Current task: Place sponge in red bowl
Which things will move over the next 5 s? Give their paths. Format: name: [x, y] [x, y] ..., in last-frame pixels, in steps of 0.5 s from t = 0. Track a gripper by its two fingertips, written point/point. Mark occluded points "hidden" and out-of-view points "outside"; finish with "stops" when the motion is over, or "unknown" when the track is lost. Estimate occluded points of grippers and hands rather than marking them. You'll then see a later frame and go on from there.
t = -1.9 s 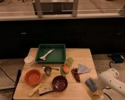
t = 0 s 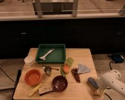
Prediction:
blue sponge: [93, 83] [93, 84] [92, 85] [91, 84] [91, 84] [91, 84] [91, 85] [91, 82] [89, 80] [85, 78] [81, 78]
robot's right gripper: [101, 95]/[94, 80] [101, 95]/[93, 80] [100, 94]/[92, 80] [99, 94]/[92, 80] [97, 95]/[91, 80] [95, 92]/[92, 83] [94, 87]/[93, 86] [94, 85]/[94, 84] [94, 81]/[93, 80] [90, 79]/[89, 78] [85, 77]/[85, 77]

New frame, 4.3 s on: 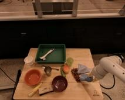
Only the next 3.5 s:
blue sponge: [86, 78] [82, 78] [79, 78] [75, 78] [71, 78] [67, 79] [63, 79] [60, 78]
dark maroon bowl: [60, 84] [59, 84] [59, 85] [58, 85] [57, 86] [57, 87] [56, 88] [56, 89]
whiteboard eraser: [46, 91] [45, 91] [45, 91] [44, 92] [43, 92] [43, 92] stops
yellow corn cob: [35, 90] [35, 90] [34, 90] [34, 91] [33, 91] [32, 91] stops
robot's right gripper: [92, 80]/[91, 79] [87, 78]/[86, 77] [83, 76]/[82, 76] [80, 79]/[80, 78] [77, 79]/[76, 78] [72, 79]/[72, 78] [67, 79]/[66, 79] [65, 78]/[64, 78]

